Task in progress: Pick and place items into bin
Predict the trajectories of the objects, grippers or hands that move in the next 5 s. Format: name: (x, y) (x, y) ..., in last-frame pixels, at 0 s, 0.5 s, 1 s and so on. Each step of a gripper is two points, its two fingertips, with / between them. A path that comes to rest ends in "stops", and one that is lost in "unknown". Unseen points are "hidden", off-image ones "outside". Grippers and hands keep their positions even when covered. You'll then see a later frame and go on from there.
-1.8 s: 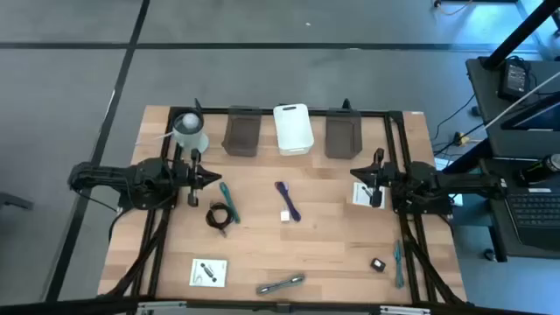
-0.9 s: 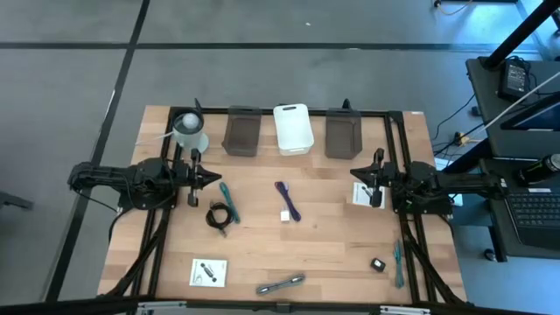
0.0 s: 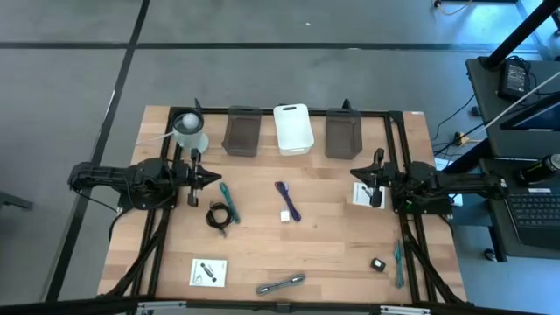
robot's right gripper: (351, 172)/(351, 171) (351, 174)/(351, 173) (355, 154)/(355, 154) (350, 168)/(351, 168) (363, 206)/(366, 204) (375, 237)/(382, 227) (378, 269)/(385, 254) (377, 273)/(384, 259) (378, 273)/(383, 261) (378, 273)/(381, 265) (350, 227)/(355, 220)

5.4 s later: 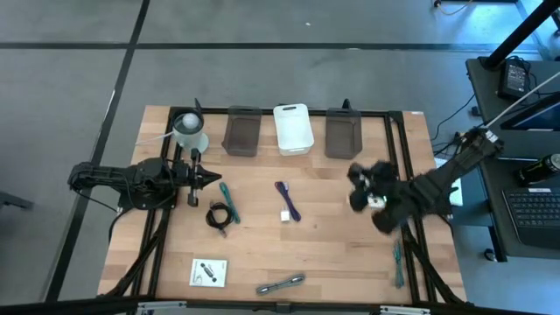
robot's left gripper: (222, 177)/(222, 177) (222, 176)/(222, 176) (218, 165)/(218, 165) (218, 154)/(218, 154) (227, 143)/(227, 143) (229, 138)/(230, 141) (233, 142)/(236, 148) (234, 146)/(237, 152) (224, 157)/(229, 160) (221, 180)/(227, 180) (217, 189)/(229, 189)
robot's right gripper: (349, 173)/(355, 167) (345, 123)/(352, 120) (340, 119)/(346, 116) (340, 127)/(345, 123) (338, 136)/(344, 131) (341, 131)/(349, 126) (363, 119)/(367, 117) (341, 170)/(341, 170) (333, 194)/(333, 194) (336, 199)/(336, 199) (337, 201)/(337, 201)

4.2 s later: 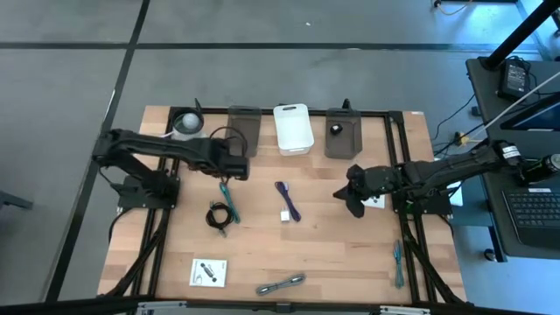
teal bundled cable: (229, 202) (230, 202) (230, 203) (231, 203) (236, 198) (246, 186) (245, 170) (241, 152) (237, 134) (241, 133) (244, 135)
robot's left gripper: (221, 169)/(226, 170) (220, 185)/(229, 185) (219, 192)/(231, 192) (222, 197)/(232, 196) (229, 195)/(230, 195) (246, 179)/(246, 179) (244, 128)/(244, 128) (241, 111)/(241, 110) (244, 118)/(244, 119) (245, 125)/(246, 126) (243, 124)/(248, 126)

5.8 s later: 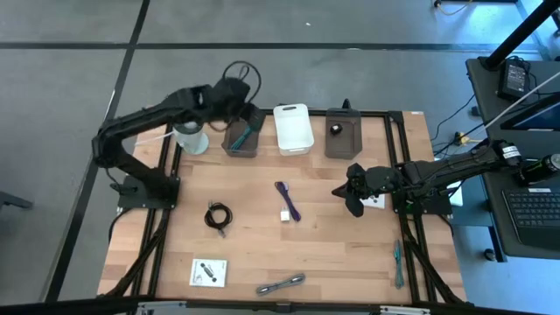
white instruction booklet: (368, 195) (368, 195) (368, 195) (368, 195) (368, 195) (372, 198) (368, 201) (349, 204) (330, 207) (329, 205) (319, 180)
robot's left gripper: (255, 108)/(257, 109) (272, 157)/(272, 157) (275, 190)/(275, 190) (268, 197)/(268, 197) (254, 191)/(254, 191) stops
robot's right gripper: (332, 194)/(332, 194) (332, 188)/(332, 188) (358, 158)/(358, 157) (372, 171)/(374, 168) (377, 197)/(381, 188) (370, 199)/(374, 185) (369, 209)/(372, 196) (364, 208)/(364, 207) (333, 198)/(333, 198) (333, 197)/(333, 197) (323, 172)/(323, 172)

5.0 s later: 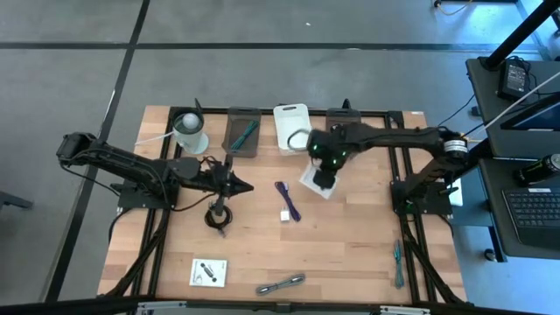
white instruction booklet: (319, 180) (303, 134) (292, 115) (292, 123) (292, 126) (292, 126) (294, 127) (294, 130) (293, 135) stops
robot's left gripper: (254, 188)/(254, 189) (246, 180)/(246, 180) (238, 175)/(238, 176) (230, 177)/(230, 177) (226, 177)/(226, 178) (226, 177)/(226, 178) (226, 180)/(226, 180) (226, 179)/(226, 180) (226, 179)/(226, 179) (225, 178)/(225, 178) (231, 170)/(231, 170)
robot's right gripper: (323, 172)/(323, 172) (308, 126)/(308, 126) (300, 109)/(300, 109) (300, 122)/(300, 122) (298, 123)/(300, 122) (297, 124)/(303, 122) (299, 124)/(307, 121) (299, 126)/(305, 124) (297, 124)/(301, 123) (301, 115)/(302, 115) (309, 124)/(309, 124)

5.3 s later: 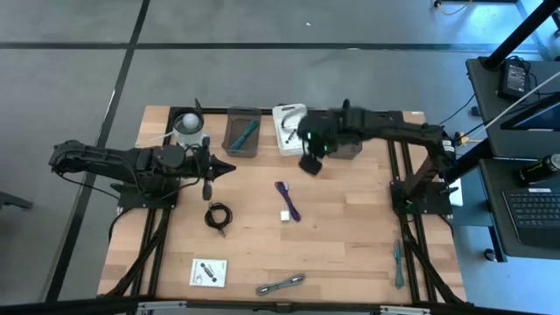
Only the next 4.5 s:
robot's left gripper: (237, 168)/(237, 168) (239, 165)/(239, 166) (230, 184)/(230, 184) (214, 190)/(220, 193) (211, 201)/(219, 204) (207, 209)/(214, 212) (205, 218)/(212, 221) (207, 218)/(214, 220) (209, 212)/(217, 214) (214, 215)/(221, 214)
robot's right gripper: (311, 152)/(311, 152) (329, 193)/(329, 193) (346, 200)/(346, 200) stops

